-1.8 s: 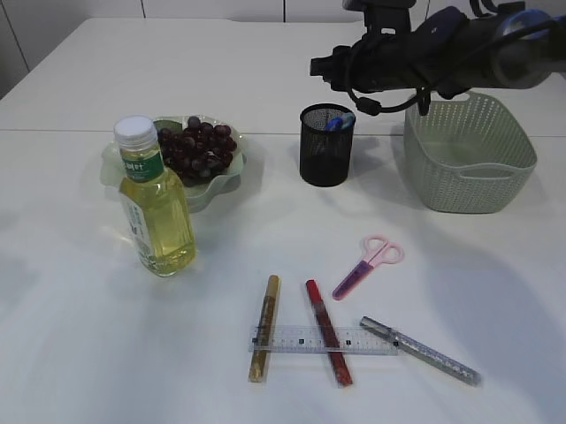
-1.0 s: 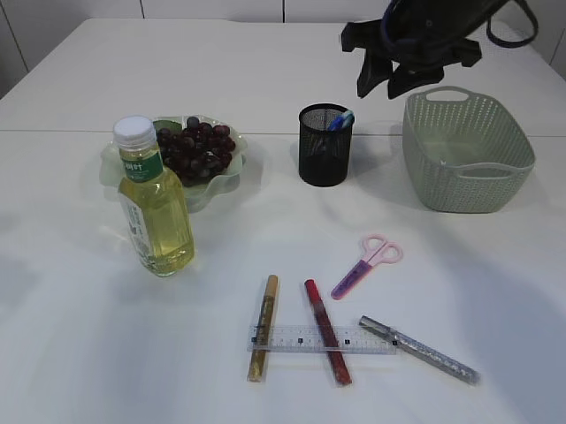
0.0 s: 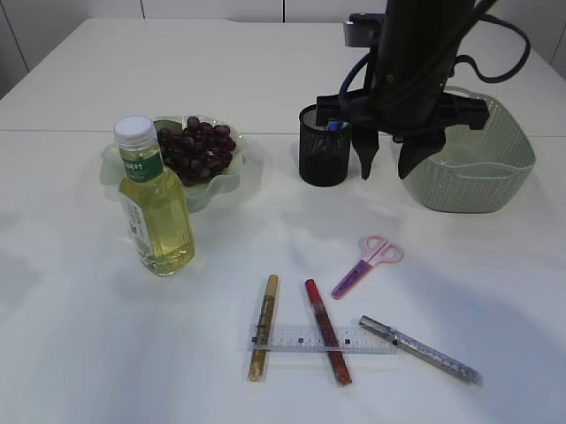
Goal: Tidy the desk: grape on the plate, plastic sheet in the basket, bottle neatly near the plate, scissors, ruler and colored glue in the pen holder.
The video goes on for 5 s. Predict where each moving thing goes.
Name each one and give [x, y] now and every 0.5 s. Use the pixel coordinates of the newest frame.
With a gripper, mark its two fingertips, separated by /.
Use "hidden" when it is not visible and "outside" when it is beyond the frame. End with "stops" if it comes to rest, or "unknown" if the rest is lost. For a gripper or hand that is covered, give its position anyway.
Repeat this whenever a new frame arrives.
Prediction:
robot's right gripper: [365, 170]/[399, 170] [386, 236]/[423, 242] [383, 203]/[416, 214] [352, 233]/[387, 251] [341, 256]/[371, 277] [359, 253]/[388, 274] [357, 251]/[385, 271] [348, 247]/[375, 267] [355, 258]/[383, 277] [354, 260]/[382, 279] [361, 265]/[375, 274]

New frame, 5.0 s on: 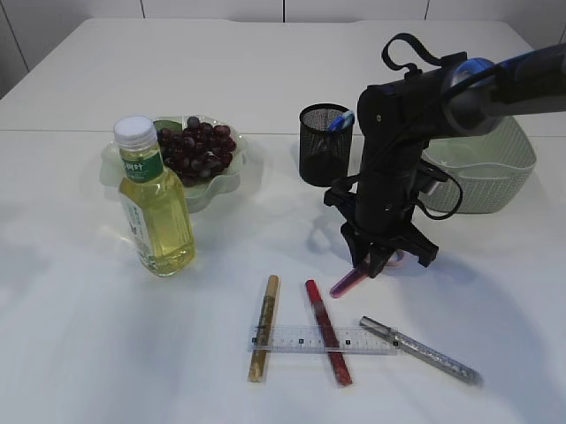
pink scissors: [368, 265] [369, 264] [363, 246] [345, 231] [318, 190] [309, 106] [314, 51] [334, 45] [330, 81] [325, 140] [325, 140]
robot's right gripper: [360, 265]/[375, 274] [361, 265]/[374, 273] [357, 252]/[371, 258] [332, 243]/[347, 248] [313, 191]/[327, 196] [302, 99]/[313, 108] [318, 47]/[328, 54] [328, 47]/[339, 49] [326, 66]/[337, 65] [322, 63]/[342, 63] [341, 33]/[365, 35]

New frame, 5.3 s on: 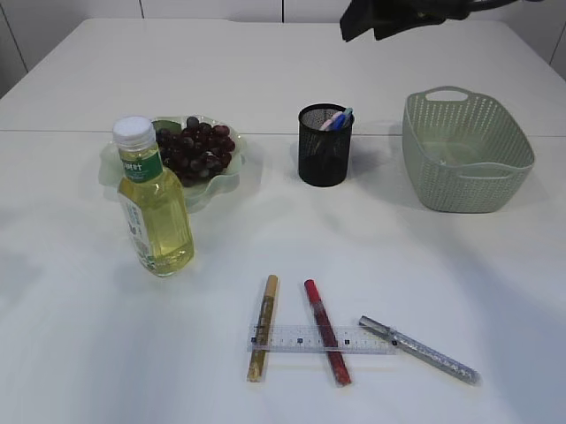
clear plastic ruler: [324, 340] [324, 340] [324, 340] [324, 340] [324, 341] [323, 343] [322, 346] [323, 342] [310, 269] [298, 128] [325, 52]
robot's right gripper: [349, 32]/[377, 34] [326, 159]/[353, 142] [320, 286]/[327, 253] [295, 345]/[298, 296] [292, 360]/[295, 313] [292, 372]/[294, 325] [295, 370]/[296, 332] [298, 362]/[298, 335] [281, 290]/[285, 264] [276, 126]/[291, 115] [301, 22]/[318, 15]

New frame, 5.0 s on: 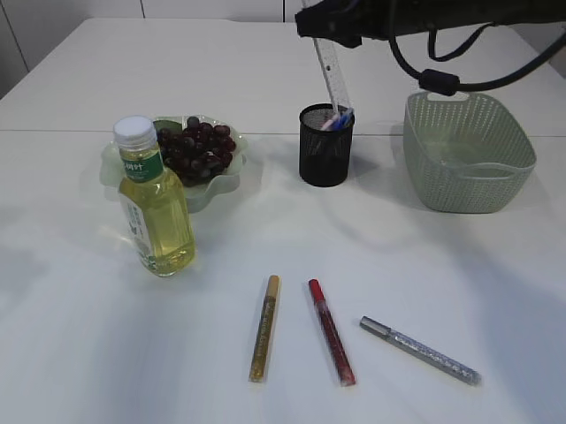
clear plastic ruler: [325, 51] [319, 65] [313, 79] [325, 111] [336, 131] stops
robot's right gripper: [302, 28]/[319, 20] [296, 25]/[313, 18] [294, 38]/[310, 31] [294, 62]/[317, 52] outside outside [381, 134]/[418, 116] [428, 318]/[450, 290] [407, 347]/[424, 318] [398, 364]/[415, 336] [398, 368]/[410, 348]

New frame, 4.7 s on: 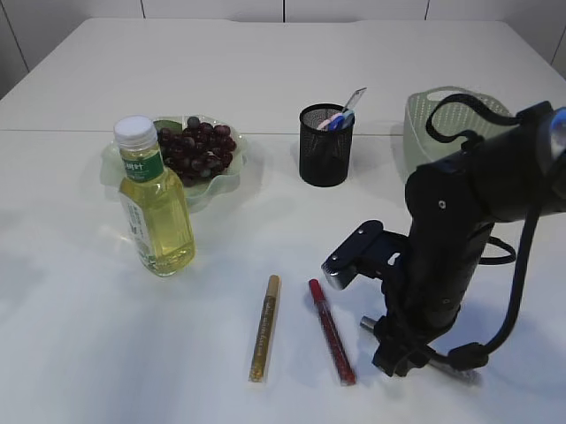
silver glitter glue pen: [420, 351] [415, 357] [371, 285] [320, 115] [302, 44] [309, 62] [317, 73] hidden hidden hidden hidden
robot's right gripper: [396, 370]/[413, 342] [399, 361]/[406, 350] [360, 293]/[366, 286] [310, 106]/[317, 104] [296, 37]/[302, 36] [301, 44]/[307, 41] [309, 57]/[317, 54] [306, 57]/[320, 53] [337, 54]/[354, 52] [366, 115]/[388, 112] [323, 275]/[347, 267]

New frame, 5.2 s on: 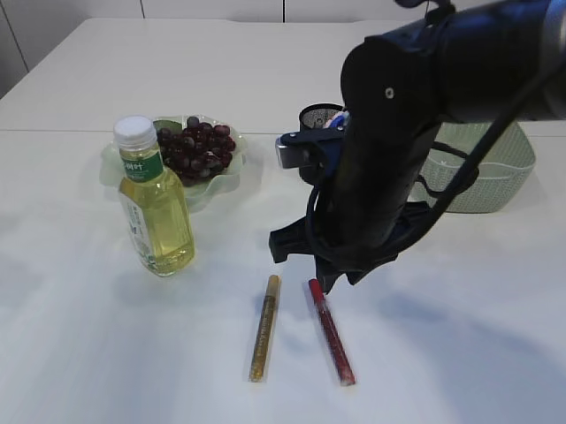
red glitter glue pen: [332, 332] [332, 332] [332, 332] [331, 332] [332, 318] [332, 241] [326, 111] [327, 18] [325, 34] [318, 93] [321, 127]
robot's right gripper: [322, 282]/[347, 275] [316, 320]/[349, 311] [313, 332]/[346, 322] [314, 341]/[344, 332] [322, 337]/[334, 334] [331, 288]/[341, 287] [317, 134]/[325, 136] [322, 7]/[329, 10] [322, 40]/[328, 38] [316, 66]/[323, 63] [311, 72]/[328, 65]

